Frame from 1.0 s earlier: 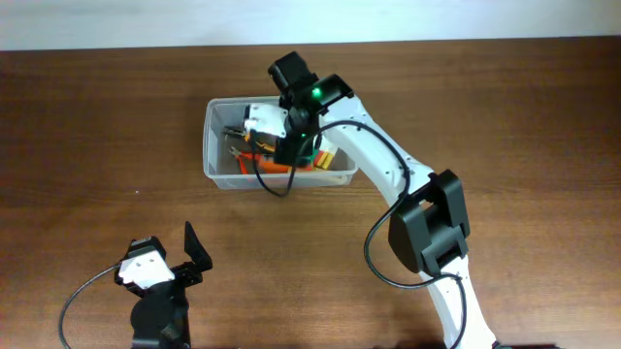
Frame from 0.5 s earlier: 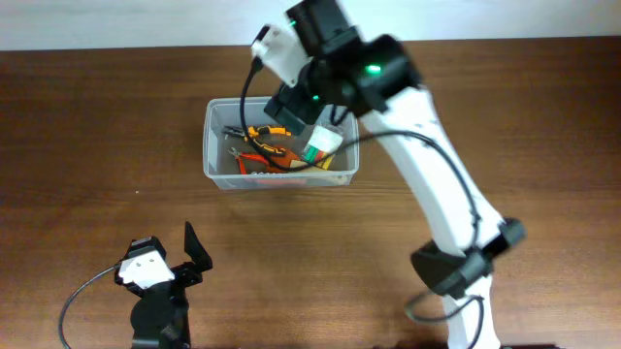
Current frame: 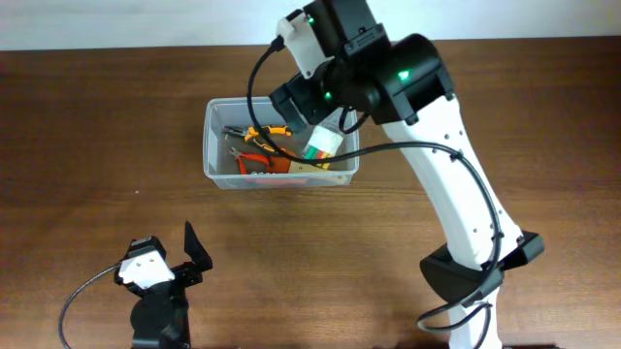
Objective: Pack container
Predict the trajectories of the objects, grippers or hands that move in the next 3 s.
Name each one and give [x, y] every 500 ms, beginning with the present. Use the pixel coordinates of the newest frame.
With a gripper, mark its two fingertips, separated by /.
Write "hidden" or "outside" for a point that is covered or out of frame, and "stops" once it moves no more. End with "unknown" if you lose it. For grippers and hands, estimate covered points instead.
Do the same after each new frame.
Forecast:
robot's right gripper: [277, 105]/[320, 70] [399, 26]/outside [470, 93]/[543, 76] [438, 213]/[491, 204] [428, 228]/[475, 222] stops

